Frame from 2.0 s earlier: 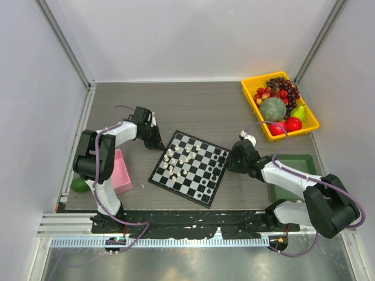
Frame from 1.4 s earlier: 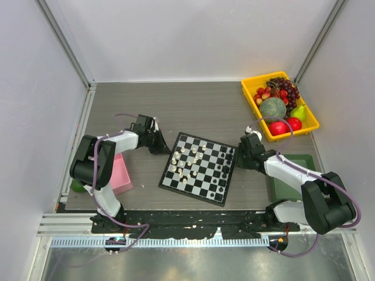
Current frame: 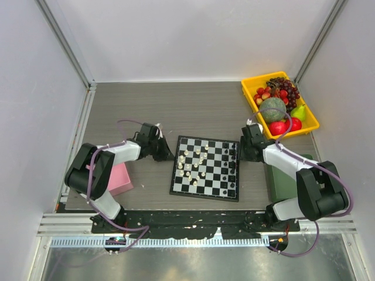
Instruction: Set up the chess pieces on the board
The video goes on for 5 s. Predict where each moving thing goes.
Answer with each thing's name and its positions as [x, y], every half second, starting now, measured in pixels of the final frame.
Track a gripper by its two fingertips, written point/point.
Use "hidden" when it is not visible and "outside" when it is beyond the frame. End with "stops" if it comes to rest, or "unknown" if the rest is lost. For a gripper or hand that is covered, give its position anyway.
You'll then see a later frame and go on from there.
white chess piece: [207, 147] [209, 148] [209, 148] [209, 148] [209, 148] [209, 148] [208, 147] [203, 143] [188, 138] stops
robot's left gripper: [174, 159]/[174, 159] [173, 162]/[174, 162] [150, 156]/[164, 153] [131, 148]/[151, 144] [118, 145]/[140, 142] [116, 145]/[139, 142] [115, 144]/[138, 142] [114, 146]/[137, 143] stops
robot's right gripper: [240, 158]/[247, 158] [240, 146]/[248, 147] [230, 134]/[241, 135] [211, 137]/[221, 136] [205, 142]/[213, 141] [205, 144]/[211, 143] [207, 146]/[211, 146] [202, 138]/[204, 138] [188, 136]/[190, 136] [186, 138]/[188, 138] [186, 139]/[188, 138]

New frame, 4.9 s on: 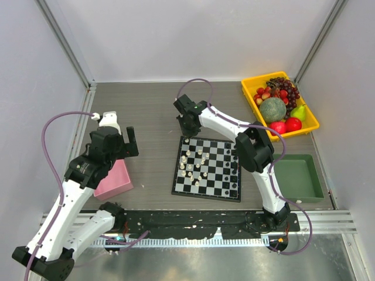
robot's right gripper: [186, 139]/[188, 138] [185, 139]/[187, 138] [181, 140]/[188, 139] [186, 138]/[194, 136] [185, 145]/[191, 143] [185, 149]/[191, 148] [187, 150]/[189, 150] [184, 150]/[186, 150] [182, 150]/[186, 149] [185, 145]/[192, 143] [197, 145]/[203, 143]

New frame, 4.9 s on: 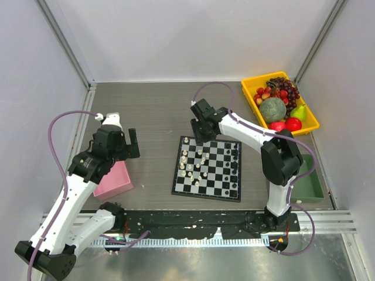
white chess piece: [200, 152] [200, 152] [200, 152] [197, 151] [192, 149] [188, 147] stops
robot's right gripper: [197, 143]/[204, 142] [196, 148]/[201, 146] [198, 151]/[202, 150] [197, 148]/[200, 147] [190, 144]/[192, 143] [187, 143]/[190, 143] [185, 144]/[187, 143] [185, 143]/[187, 142] [187, 143]/[189, 143] [184, 144]/[187, 142] [182, 144]/[187, 143]

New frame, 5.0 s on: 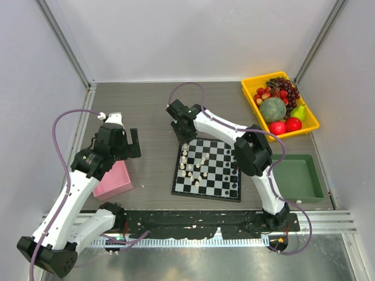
robot's right gripper: [182, 145]/[187, 143] [182, 145]/[186, 143] [184, 145]/[187, 143] [182, 145]/[186, 144] [183, 145]/[186, 144] [184, 144]/[186, 143] [184, 144]/[186, 143] [183, 146]/[188, 144] [190, 139]/[197, 137] [191, 158]/[198, 156] [181, 171]/[187, 168]

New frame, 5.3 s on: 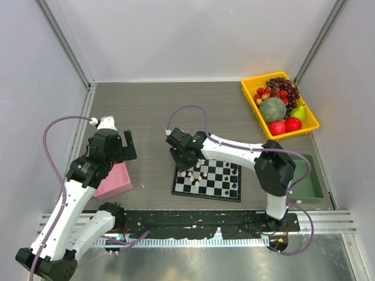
white chess piece: [192, 178] [192, 178] [192, 178] [192, 178] [192, 178] [192, 178] [192, 178] [192, 180] [188, 182] [182, 182] [181, 180]
robot's right gripper: [180, 171]/[185, 169] [181, 172]/[185, 170] [180, 171]/[183, 170] [179, 172]/[183, 170] [186, 171]/[192, 168] [188, 174]/[194, 172] [189, 176]/[194, 175] [192, 177]/[193, 177] [186, 182]/[188, 181] [182, 180]/[183, 179] [180, 179]/[181, 178]

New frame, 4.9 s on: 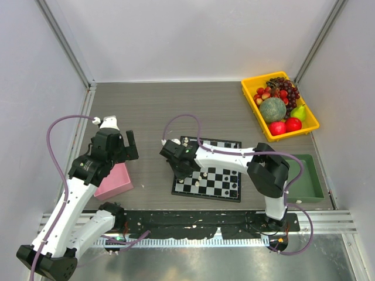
white chess piece: [197, 183] [197, 183] [197, 183] [197, 183] [197, 183] [195, 186] [186, 186] [180, 187] stops
robot's right gripper: [180, 179]/[182, 178] [177, 180]/[183, 177] [188, 182]/[196, 178] [194, 183]/[200, 180] [194, 183]/[198, 181] [193, 184]/[195, 183] [182, 186]/[184, 185] [180, 185]/[181, 184] [178, 186]/[180, 184] [175, 181]/[183, 176] [207, 148]/[215, 146]

